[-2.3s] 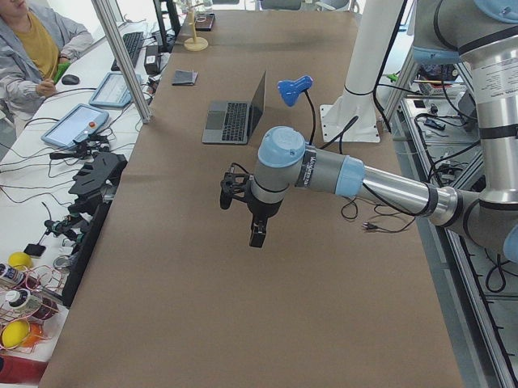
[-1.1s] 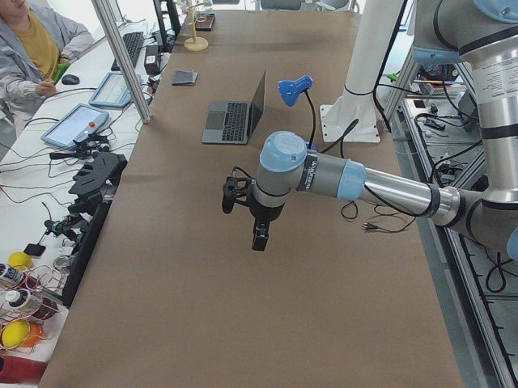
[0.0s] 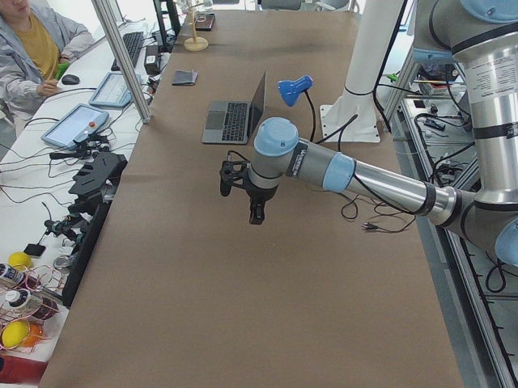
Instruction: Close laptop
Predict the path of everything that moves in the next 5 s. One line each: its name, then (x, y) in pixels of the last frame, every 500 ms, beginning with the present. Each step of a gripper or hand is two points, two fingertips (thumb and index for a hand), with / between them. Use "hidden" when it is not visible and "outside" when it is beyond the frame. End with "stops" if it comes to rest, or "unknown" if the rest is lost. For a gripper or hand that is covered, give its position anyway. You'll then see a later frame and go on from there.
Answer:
robot's left gripper: (253, 218)/(253, 197) (257, 157)/(257, 157) (273, 123)/(273, 123) (277, 116)/(277, 116) (272, 115)/(272, 115) (268, 114)/(268, 114) (266, 114)/(266, 114) (256, 111)/(256, 111) (239, 110)/(239, 110) (224, 117)/(224, 117) (213, 121)/(213, 121)
robot's right gripper: (259, 5)/(259, 1) (264, 25)/(264, 25) (276, 52)/(276, 52) (283, 67)/(283, 67) (276, 73)/(276, 73) (268, 74)/(268, 74) (263, 74)/(263, 74) (252, 72)/(252, 72) (242, 73)/(242, 73) (230, 79)/(230, 79) (221, 86)/(221, 86)

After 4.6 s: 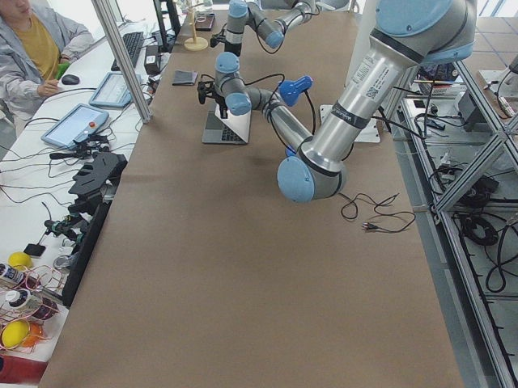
hand on the left: (57, 81)/(61, 89) (57, 81)/(61, 89) (57, 81)/(61, 89) (57, 81)/(61, 89) (57, 81)/(61, 89) (57, 80)/(61, 89) (57, 80)/(61, 89) (46, 70)/(51, 76) (55, 67)/(60, 73) (59, 68)/(64, 72) (59, 69)/(64, 72)
robot's left gripper: (222, 118)/(222, 118) (212, 122)/(212, 122) (204, 128)/(204, 128) (204, 133)/(204, 133) (207, 135)/(207, 135) (207, 128)/(207, 127) (209, 131)/(209, 118) (209, 150)/(212, 130) (207, 187)/(215, 165) (216, 233)/(226, 209) (234, 261)/(242, 234)
robot's right gripper: (228, 81)/(228, 81) (221, 88)/(221, 88) (216, 94)/(216, 94) (216, 98)/(216, 98) (217, 100)/(217, 100) (213, 94)/(214, 92) (212, 70)/(218, 66) (220, 39)/(225, 36) (236, 23)/(238, 20) (250, 13)/(249, 7) (255, 6)/outside

